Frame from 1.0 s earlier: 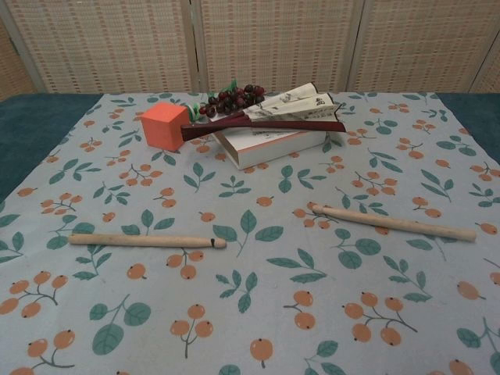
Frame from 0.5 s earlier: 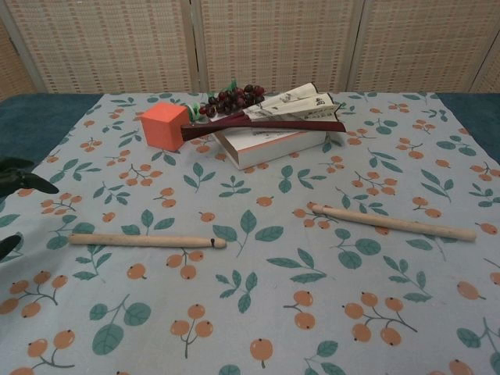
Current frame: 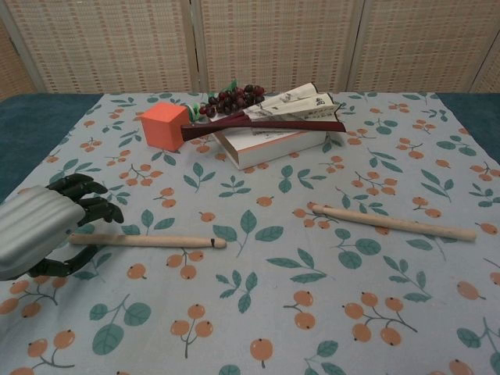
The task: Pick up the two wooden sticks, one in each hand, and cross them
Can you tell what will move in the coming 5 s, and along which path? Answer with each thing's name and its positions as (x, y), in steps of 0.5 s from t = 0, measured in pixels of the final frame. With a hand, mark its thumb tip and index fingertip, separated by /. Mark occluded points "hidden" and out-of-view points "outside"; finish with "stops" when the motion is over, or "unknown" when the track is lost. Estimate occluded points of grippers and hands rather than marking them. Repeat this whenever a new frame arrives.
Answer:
wooden drumstick with black band: (148, 241) (141, 240) (142, 229) (138, 194) (120, 184) (117, 187) (115, 187) (112, 170) (146, 127) (179, 146) (185, 154)
plain wooden drumstick: (394, 223) (394, 223) (394, 223) (394, 223) (394, 223) (402, 221) (400, 220) (372, 202) (275, 187) (239, 162) (273, 155)
left robot hand: (94, 248)/(121, 221) (102, 245)/(114, 234) (102, 237)/(113, 225) (98, 212)/(108, 196) (80, 202)/(90, 187) (78, 205)/(88, 189) (76, 204)/(86, 189) (76, 190)/(85, 175) (109, 159)/(117, 142) (134, 179)/(144, 161) (135, 183)/(147, 165)
right robot hand: outside outside outside (498, 211)/(452, 172) (422, 238)/(396, 209) (423, 237)/(411, 220) (420, 237)/(409, 219) (398, 224)/(387, 203) (320, 221)/(306, 195) (286, 198)/(273, 173) (312, 193)/(303, 168)

